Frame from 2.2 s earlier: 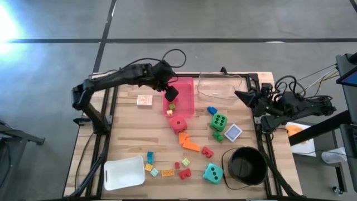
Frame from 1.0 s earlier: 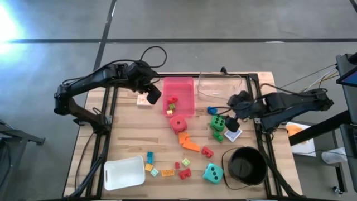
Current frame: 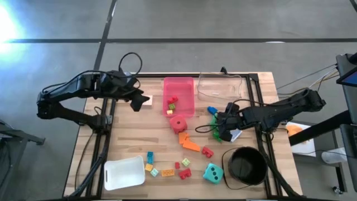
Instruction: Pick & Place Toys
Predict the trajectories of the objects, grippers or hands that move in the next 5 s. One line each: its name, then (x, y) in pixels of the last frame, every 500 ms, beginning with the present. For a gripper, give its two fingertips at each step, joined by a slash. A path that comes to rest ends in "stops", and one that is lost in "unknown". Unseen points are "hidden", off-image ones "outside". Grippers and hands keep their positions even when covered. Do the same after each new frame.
large green die: (219, 122) (219, 121) (219, 120) (219, 119) (219, 118) (220, 117) (221, 118) (218, 114) (218, 98) (224, 84) (227, 85)
robot's right gripper: (218, 128)/(222, 115) (218, 127)/(222, 115) (218, 125)/(222, 114) (219, 125)/(222, 113) (219, 121)/(221, 116) (218, 120)/(220, 116) (222, 120)/(223, 117) (221, 113)/(223, 112) (221, 98)/(223, 96) (227, 83)/(228, 82) (225, 83)/(226, 82)

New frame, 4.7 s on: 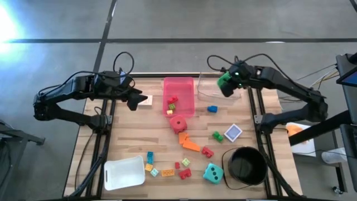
large green die: (226, 82) (227, 87) (229, 91) stops
robot's right gripper: (227, 81)/(229, 80) (226, 85)/(227, 84) (225, 89)/(226, 88) (225, 91)/(226, 90) (223, 92)/(227, 90) (224, 94)/(231, 88) (224, 106)/(233, 100) (221, 123)/(229, 114) (217, 131)/(223, 122) (211, 138)/(218, 130) (206, 139)/(212, 130)

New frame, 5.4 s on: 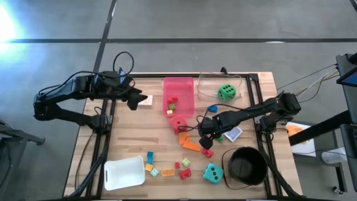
green toy block: (218, 136) (219, 137) (219, 137) (219, 137) (219, 137) (218, 137) (218, 137) (218, 139) (217, 141) (214, 140) (210, 137)
robot's right gripper: (206, 141)/(213, 133) (210, 134)/(218, 127) (212, 136)/(220, 129) (211, 139)/(219, 133) (212, 138)/(220, 132) (210, 139)/(217, 133) (210, 140)/(218, 134) (209, 140)/(215, 136) (210, 139)/(213, 137) (208, 138)/(211, 136) (203, 135)/(206, 132)

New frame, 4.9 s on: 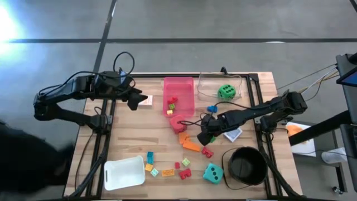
green toy block: (211, 138) (203, 130) (192, 120) (180, 110) (175, 104) (180, 106) (182, 107) stops
robot's right gripper: (204, 135)/(207, 133) (196, 127)/(199, 126) (186, 119)/(190, 118) (172, 105)/(176, 105) (176, 99)/(179, 100) (180, 101)/(183, 102) (179, 102)/(183, 103) (181, 104)/(185, 104) (181, 105)/(184, 106) (180, 105)/(184, 106) (176, 102)/(187, 105)

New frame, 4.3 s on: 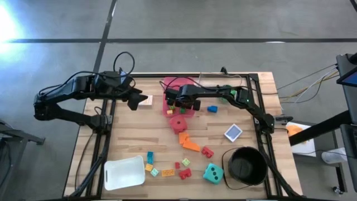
robot's left gripper: (142, 92)/(148, 97) (142, 92)/(148, 97) (142, 92)/(148, 97) (142, 92)/(148, 97) (142, 92)/(148, 97) (142, 92)/(148, 97) (141, 87)/(148, 93) (142, 90)/(147, 97) (145, 93)/(149, 100) (144, 97)/(146, 104) (142, 95)/(145, 106)
robot's right gripper: (181, 105)/(184, 106) (177, 104)/(186, 106) (177, 98)/(189, 100) (183, 95)/(196, 90) (195, 98)/(204, 87) (209, 121)/(213, 108) (204, 128)/(210, 116) stops

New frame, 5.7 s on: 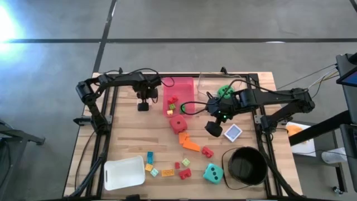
white and red card box: (144, 101) (144, 100) (146, 103) (145, 104) (143, 105) (137, 110) (129, 124) (121, 137) (123, 151) (124, 170) (126, 174)
robot's left gripper: (144, 96)/(144, 106) (144, 95)/(144, 106) (149, 102)/(147, 112) (147, 108)/(147, 110) (145, 108)/(145, 110) (138, 109)/(139, 111) (130, 126)/(132, 128) (127, 136)/(129, 138) (129, 151)/(129, 153) (126, 167)/(127, 169) (129, 170)/(130, 173)

